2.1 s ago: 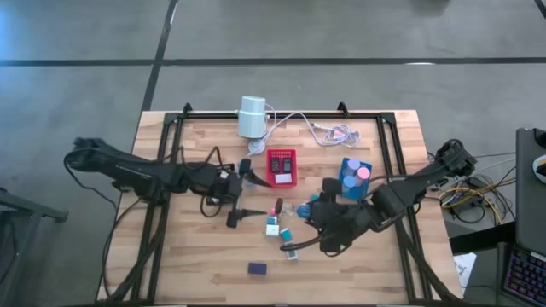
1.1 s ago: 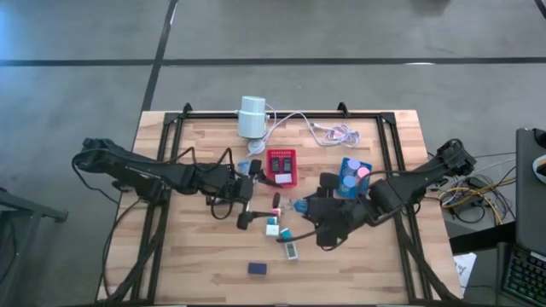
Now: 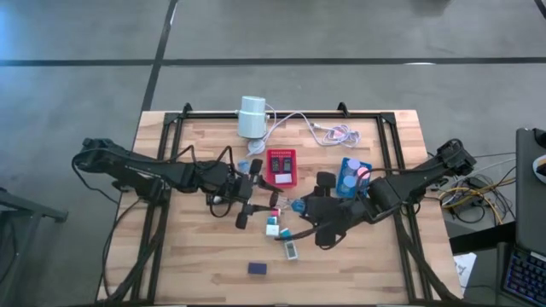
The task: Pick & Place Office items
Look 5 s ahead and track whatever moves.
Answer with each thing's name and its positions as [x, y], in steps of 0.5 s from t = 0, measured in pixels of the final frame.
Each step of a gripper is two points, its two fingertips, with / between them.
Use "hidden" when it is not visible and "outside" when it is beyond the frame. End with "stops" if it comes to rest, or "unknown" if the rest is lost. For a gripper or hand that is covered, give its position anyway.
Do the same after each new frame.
blue hourglass with black caps: [288, 203] [282, 204] [269, 200] [257, 197] [265, 195] [267, 196] [268, 195] [283, 187] [326, 170] [346, 194] [356, 211]
robot's left gripper: [281, 196]/[278, 210] [273, 194]/[269, 208] [255, 187]/[250, 201] [248, 186]/[243, 200] [256, 186]/[252, 200] [258, 187]/[255, 200] [258, 186]/[255, 199] [244, 182]/[238, 202] [227, 181]/[227, 188] [224, 182]/[224, 183] [224, 182]/[224, 183]
robot's right gripper: [302, 216]/[302, 201] [302, 210]/[305, 185] [305, 197]/[312, 179] [293, 216]/[298, 199] [280, 209]/[285, 194] [270, 204]/[276, 190] [271, 202]/[275, 193] [283, 195]/[286, 184] [331, 179]/[337, 165] [356, 203]/[357, 189] [363, 217]/[365, 204]

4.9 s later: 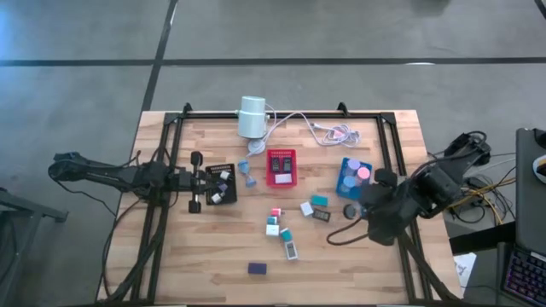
blue hourglass with black caps: [356, 211] hidden hidden [347, 189] [349, 188] [351, 188] [355, 188] [359, 188] stops
robot's left gripper: [224, 182]/[224, 183] [224, 182]/[224, 183] [224, 182]/[224, 183] [224, 182]/[224, 183] [224, 182]/[224, 183] [224, 182]/[224, 183] [224, 182]/[224, 183] [224, 182]/[224, 183] [223, 179]/[223, 180] [221, 172]/[221, 172] [223, 163]/[223, 164]
robot's right gripper: [362, 217]/[364, 203] [367, 203]/[371, 192] [365, 196]/[369, 186] [358, 194]/[363, 185] [359, 195]/[364, 187] [355, 198]/[362, 185] [344, 180]/[351, 166] [331, 165]/[331, 164] [340, 165]/[340, 165] [346, 169]/[346, 169] [346, 169]/[346, 169]

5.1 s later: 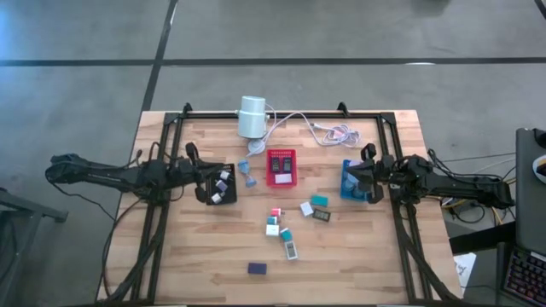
robot's left gripper: [224, 164]/[224, 165] [226, 171]/[226, 171] [237, 180]/[237, 181] [242, 181]/[242, 182] [243, 203]/[243, 204] [259, 250]/[259, 251] [261, 265]/[261, 277] [257, 259]/[257, 279] [257, 262]/[256, 271] [260, 257]/[258, 265] [231, 178]/[232, 187]

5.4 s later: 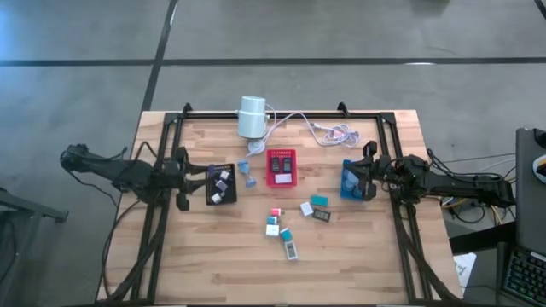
navy rectangular block: [211, 172] [206, 172] [204, 155] [253, 138] [280, 147] hidden hidden hidden [281, 166] stops
robot's left gripper: [212, 171]/[212, 178] [207, 170]/[208, 177] [205, 153]/[207, 159] [253, 135]/[256, 142] [280, 157]/[281, 163] [282, 164]/[283, 170] [280, 158]/[282, 172] [257, 157]/[256, 165] [223, 162]/[223, 162] [223, 166]/[223, 166] [223, 171]/[223, 171]

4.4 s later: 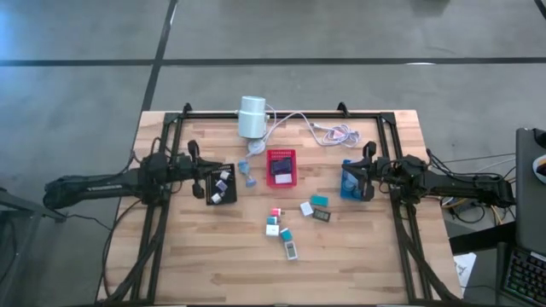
teal and white charger: [286, 235] [286, 235] [286, 235] [286, 235] [286, 235] [286, 235] hidden hidden hidden hidden [248, 183]
robot's left gripper: [222, 165]/[222, 165] [223, 171]/[223, 171] [223, 171]/[223, 171] [229, 175]/[229, 175] [259, 207]/[259, 207] [279, 224]/[276, 234] [293, 227]/[284, 242] [290, 231]/[279, 244] [288, 234]/[282, 240] [287, 230]/[282, 236] [251, 181]/[251, 189]

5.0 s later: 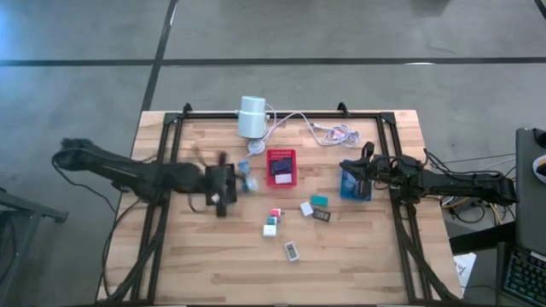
teal and white charger: [248, 183] [218, 171] [214, 173] [213, 173] [207, 161] [213, 165] hidden hidden hidden [227, 195] [228, 196]
robot's left gripper: [251, 181]/[251, 189] [220, 171]/[221, 178] [215, 173]/[215, 180] [215, 172]/[216, 179] [209, 159]/[210, 166] [215, 164]/[217, 171] [222, 179]/[225, 185] [223, 191]/[224, 197] [225, 191]/[226, 200] [241, 189]/[240, 199] [229, 163]/[229, 163]

